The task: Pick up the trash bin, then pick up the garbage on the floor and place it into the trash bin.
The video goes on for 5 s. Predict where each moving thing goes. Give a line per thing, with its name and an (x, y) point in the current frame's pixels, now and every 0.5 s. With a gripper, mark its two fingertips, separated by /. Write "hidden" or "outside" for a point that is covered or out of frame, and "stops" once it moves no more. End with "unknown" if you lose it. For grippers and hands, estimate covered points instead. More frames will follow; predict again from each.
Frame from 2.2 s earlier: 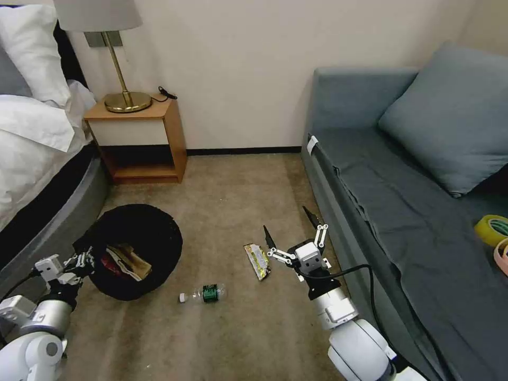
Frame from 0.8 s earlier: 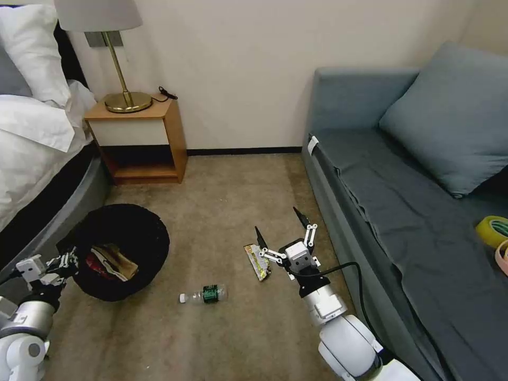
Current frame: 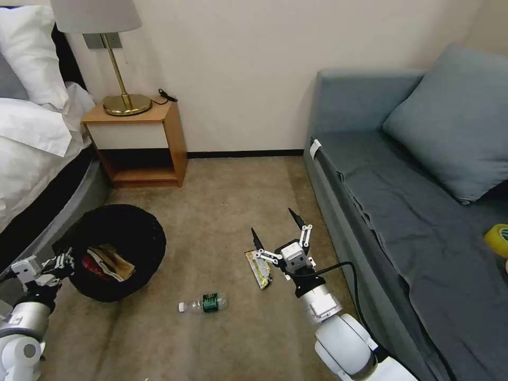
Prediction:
trash bin with black liner: (116, 253) (114, 253) (112, 255) (108, 258) (110, 260) (102, 267) (97, 268) (94, 268) (92, 269) stops
clear plastic bottle with green label: (204, 304) (202, 312) (201, 320) stops
yellow and white snack wrapper: (259, 269) (260, 275) (260, 282) (260, 286) hidden (260, 286) hidden (260, 286) stops
robot's left gripper: (71, 244)/(72, 243) (68, 244)/(70, 243) (67, 243)/(69, 243) (62, 247)/(63, 247) (65, 247)/(67, 246) (56, 253)/(58, 252) (50, 255)/(52, 255) (45, 256)/(47, 256) (39, 259)/(41, 258) stops
robot's right gripper: (290, 212)/(254, 231) (288, 214)/(252, 233) (280, 214)/(245, 234) (250, 217)/(220, 240) (208, 232)/(187, 262) (194, 268)/(180, 302) (194, 299)/(182, 332) (204, 299)/(195, 329) (207, 313)/(200, 345) (208, 310)/(201, 341) (207, 312)/(203, 328)

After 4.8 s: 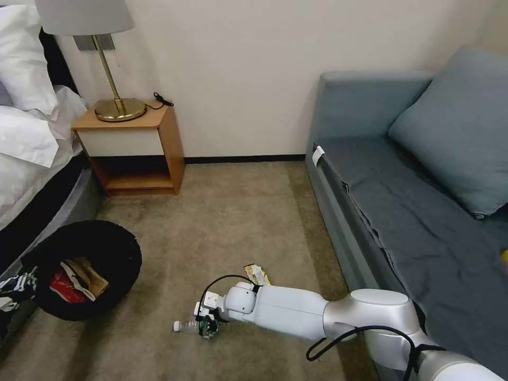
trash bin with black liner: (88, 271) (89, 270) (104, 267) (121, 264) (153, 264) (154, 266) (154, 268) (151, 268) (142, 267) (135, 267) (131, 268)
clear plastic bottle with green label: (200, 325) (202, 317) (203, 267) (202, 208) (134, 227) (140, 244) (146, 261) (148, 275) (146, 281) (143, 281) (141, 282)
robot's left gripper: (37, 261)/(39, 260) (39, 260)/(41, 260) (49, 260)/(51, 259) (77, 253)/(78, 253) (111, 254)/(112, 254) (112, 255)/(113, 255) (114, 256)/(115, 256) (110, 256)/(112, 256) (104, 258)/(106, 257) (93, 254)/(94, 254) (90, 259)/(92, 259)
robot's right gripper: (208, 311)/(202, 334) (208, 313)/(206, 321) (216, 267)/(214, 271) (210, 214)/(207, 217) (148, 233)/(143, 238) (153, 263)/(149, 267) (158, 265)/(152, 273) (164, 262)/(144, 286) (203, 233)/(179, 259) (269, 251)/(249, 267) (274, 273)/(252, 283)

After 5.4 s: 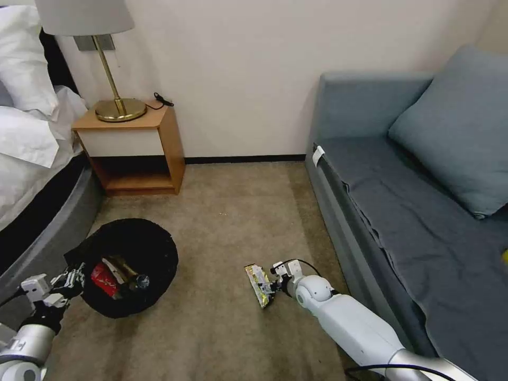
trash bin with black liner: (129, 268) (128, 269) (128, 271) (127, 273) (126, 274) (124, 276) stops
clear plastic bottle with green label: (139, 283) (139, 283) (138, 285) (137, 288) (136, 289) (134, 291) stops
robot's left gripper: (84, 257)/(86, 257) (83, 258)/(84, 257) (83, 260)/(84, 260) (83, 262)/(84, 262) (83, 263)/(84, 263) (85, 265)/(86, 265) (78, 267)/(79, 267) stops
robot's right gripper: (281, 276)/(259, 285) (280, 277)/(259, 285) (280, 278)/(259, 287) (279, 279)/(258, 288) (273, 280)/(252, 289) (292, 272)/(271, 281) (282, 278)/(262, 287) (295, 274)/(274, 283) (287, 277)/(266, 285) (285, 278)/(265, 286) (283, 280)/(263, 289)

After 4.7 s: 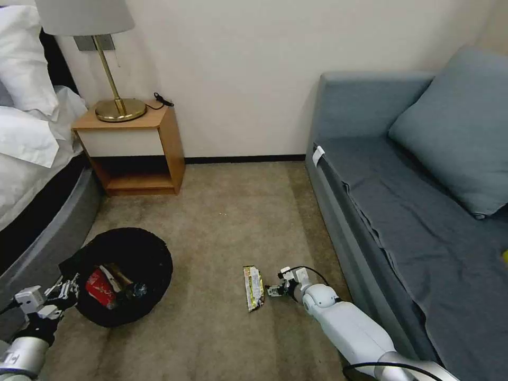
robot's right gripper: (287, 279)/(267, 287) (281, 280)/(260, 289) (274, 282)/(258, 290) (267, 286)/(262, 288) (263, 286)/(263, 286) (265, 283)/(265, 283) (268, 286)/(258, 291) (268, 288)/(249, 298) (273, 286)/(253, 294) (270, 292)/(249, 299) (261, 299)/(241, 307)

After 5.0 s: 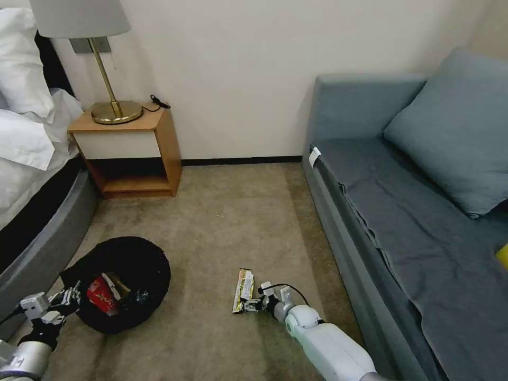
trash bin with black liner: (122, 285) (123, 285) (124, 285) (124, 284) (124, 284) (127, 282) (142, 275) (163, 269) (178, 269) (189, 270) (186, 271)
clear plastic bottle with green label: (134, 298) (135, 298) (136, 298) (137, 298) (138, 297) (141, 295) (155, 289) (175, 284) (192, 281) (204, 280) hidden
yellow and white snack wrapper: (244, 291) (243, 291) (242, 291) (244, 290) (245, 289) (248, 272) (251, 237) (235, 209) (205, 212) (179, 230) (179, 249)
robot's left gripper: (80, 275)/(82, 275) (82, 275)/(83, 275) (82, 276)/(83, 276) (81, 276)/(82, 276) (80, 279)/(81, 278) (82, 276)/(83, 276) (97, 263)/(99, 263) (129, 257)/(130, 257) (143, 257)/(144, 256) (156, 258)/(157, 257) (154, 258)/(155, 257)
robot's right gripper: (261, 299)/(241, 307) (258, 300)/(238, 309) (257, 300)/(236, 310) (257, 296)/(239, 305) (250, 297)/(242, 301) (248, 289)/(248, 289) (250, 250)/(250, 250) (233, 215)/(233, 215) (210, 228)/(210, 228) (189, 245)/(189, 245) (192, 261)/(192, 261)

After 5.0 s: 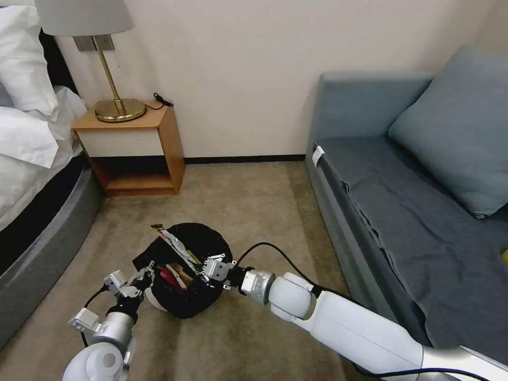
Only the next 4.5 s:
trash bin with black liner: (186, 271) (183, 271) (177, 272) (168, 274) (157, 276) (150, 278) (136, 281) (131, 282) stops
clear plastic bottle with green label: hidden hidden hidden hidden (177, 279) (173, 279) (144, 285) (129, 289) (129, 289) hidden
yellow and white snack wrapper: (179, 249) (167, 267) (177, 269) (173, 275) (160, 283) (157, 285) (144, 281) stops
robot's left gripper: (154, 258)/(155, 257) (153, 256)/(154, 256) (148, 257)/(149, 256) (143, 258)/(143, 258) (121, 271)/(122, 270) (111, 278)/(112, 275) (91, 286)/(99, 271) (75, 271)/(107, 260) (90, 244)/(131, 237) (117, 265)/(158, 258)
robot's right gripper: (192, 261)/(192, 261) (181, 263)/(178, 271) (199, 249)/(188, 276) (220, 226)/(203, 259) (230, 227)/(213, 259) (234, 228)/(218, 261) (238, 232)/(221, 264) (249, 223)/(229, 254) (313, 188)/(280, 208) (386, 197)/(340, 205)

